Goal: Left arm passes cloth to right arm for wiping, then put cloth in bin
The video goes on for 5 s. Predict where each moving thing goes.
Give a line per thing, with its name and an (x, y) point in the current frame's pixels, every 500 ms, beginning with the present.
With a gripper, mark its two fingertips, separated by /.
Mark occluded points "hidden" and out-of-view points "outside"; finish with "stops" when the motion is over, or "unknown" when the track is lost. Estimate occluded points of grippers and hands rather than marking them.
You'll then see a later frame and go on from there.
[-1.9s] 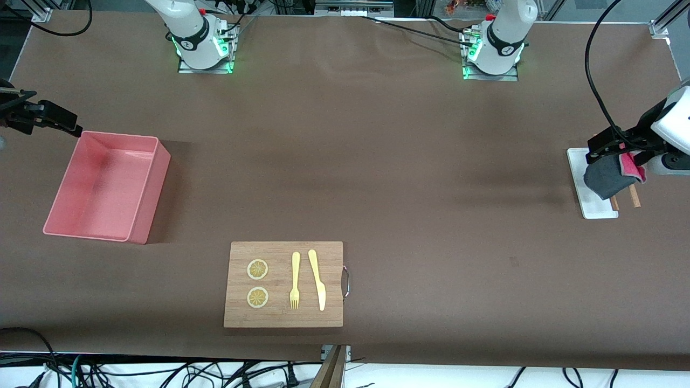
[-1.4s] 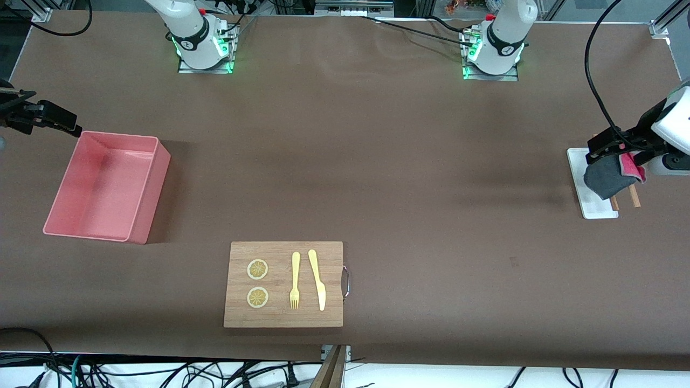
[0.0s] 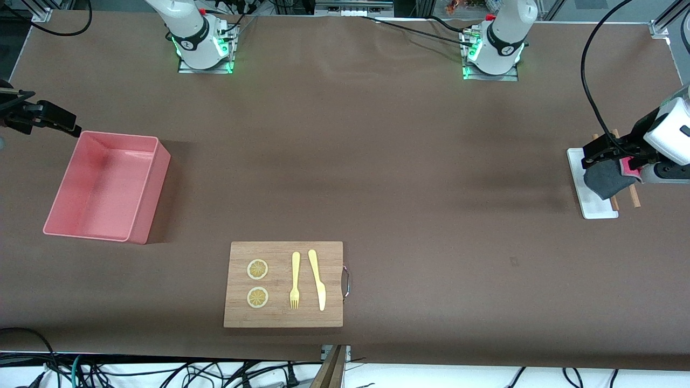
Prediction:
robot's left gripper: (584, 165)/(628, 165) (590, 165)/(633, 165) (590, 164)/(634, 164) (592, 164)/(637, 164) (593, 178)/(634, 178) (630, 178)/(664, 176) (642, 173)/(671, 169) (628, 174)/(654, 170) (616, 170)/(638, 166) (619, 168)/(633, 164) (623, 165)/(633, 163)
robot's right gripper: (32, 130)/(78, 133) (31, 130)/(76, 133) (31, 130)/(77, 133) (32, 131)/(77, 134) (32, 131)/(77, 134) (32, 131)/(77, 134) (33, 131)/(77, 134) (34, 132)/(78, 135) (45, 136)/(87, 138) (55, 140)/(96, 141) (63, 142)/(103, 143)

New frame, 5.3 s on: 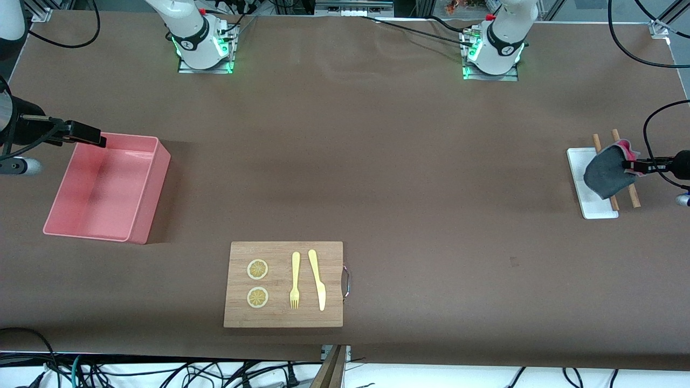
grey and pink cloth: (611, 169) (613, 168) (590, 168) (565, 167) (540, 167) (414, 164) (333, 154) (268, 142) (246, 137) stops
robot's left gripper: (626, 164)/(632, 163) (631, 163)/(633, 163) (647, 163)/(648, 163) (645, 161)/(647, 161) (555, 163)/(556, 163) (422, 161)/(423, 161) (318, 151)/(320, 150) (275, 139)/(277, 139) (253, 136)/(255, 135) stops
robot's right gripper: (63, 142)/(103, 143) (77, 143)/(114, 145) (96, 140)/(130, 147) (119, 136)/(152, 147) (138, 130)/(163, 151) (164, 131)/(185, 156) (194, 141)/(213, 169) (213, 151)/(229, 181) (227, 149)/(242, 180) (227, 136)/(245, 166) (232, 134)/(247, 164)

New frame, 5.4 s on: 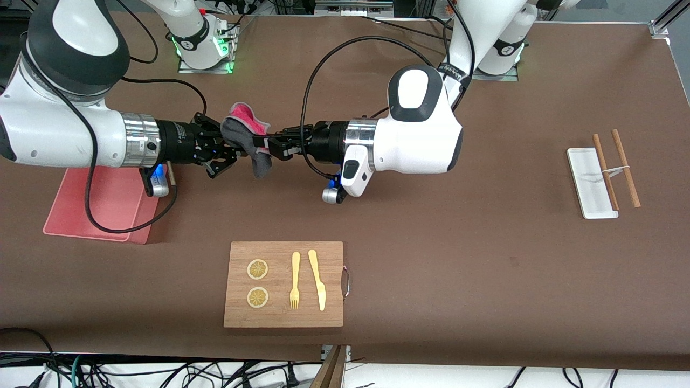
grey and pink cloth: (247, 136) (247, 136) (248, 136) (254, 147) (262, 162) (270, 176) (287, 176) (309, 177) (316, 173) (305, 170) (261, 176)
robot's left gripper: (254, 139)/(256, 138) (254, 139)/(256, 138) (256, 141)/(257, 140) (256, 143)/(259, 141) (278, 162)/(297, 153) (389, 189)/(406, 179) (491, 163)/(516, 156) (561, 137)/(599, 130) (550, 125)/(592, 119) (562, 152)/(605, 146) (569, 152)/(612, 148)
robot's right gripper: (245, 142)/(249, 152) (246, 147)/(247, 148) (245, 148)/(245, 149) (245, 148)/(245, 149) (245, 149)/(245, 150) (255, 154)/(256, 154) (279, 162)/(279, 163) (306, 145)/(307, 145) (308, 143)/(308, 144) (280, 157)/(280, 157) (228, 162)/(229, 162)

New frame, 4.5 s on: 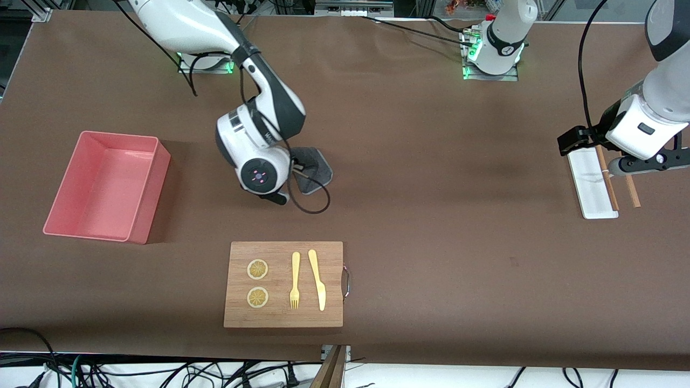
grey and pink cloth: (309, 169) (265, 176) (221, 182) (210, 187) hidden hidden (303, 176) (288, 171) (255, 179) (193, 176) (136, 165)
robot's left gripper: (562, 151)/(605, 146) (566, 152)/(610, 148) (589, 150)/(631, 150) (585, 151)/(627, 151) (593, 158)/(636, 158) (595, 162)/(638, 163) (594, 159)/(637, 160) (594, 158)/(637, 159) (597, 165)/(640, 165) stops
robot's right gripper: (284, 155)/(284, 156) (232, 162)/(233, 162) (182, 167)/(183, 167) (186, 167)/(186, 167) (259, 164)/(259, 164) (302, 162)/(303, 162) (318, 161)/(318, 162) (272, 165)/(272, 166) (216, 173)/(217, 173) (176, 157)/(177, 157) (92, 121)/(93, 121)

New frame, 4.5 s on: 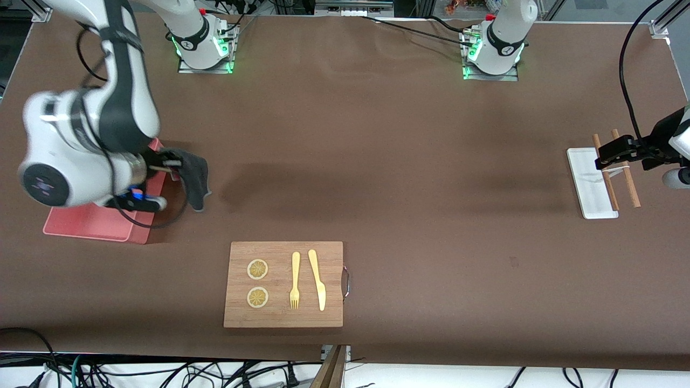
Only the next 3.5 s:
grey and pink cloth: (190, 176) (133, 164) (81, 155) (105, 166) (122, 175) stops
robot's right gripper: (173, 154)/(174, 154) (88, 121)/(89, 121) (44, 133)/(45, 133) (69, 154)/(69, 154) (71, 160)/(93, 159) (57, 162)/(90, 160) (58, 138)/(96, 143) (66, 109)/(105, 115)

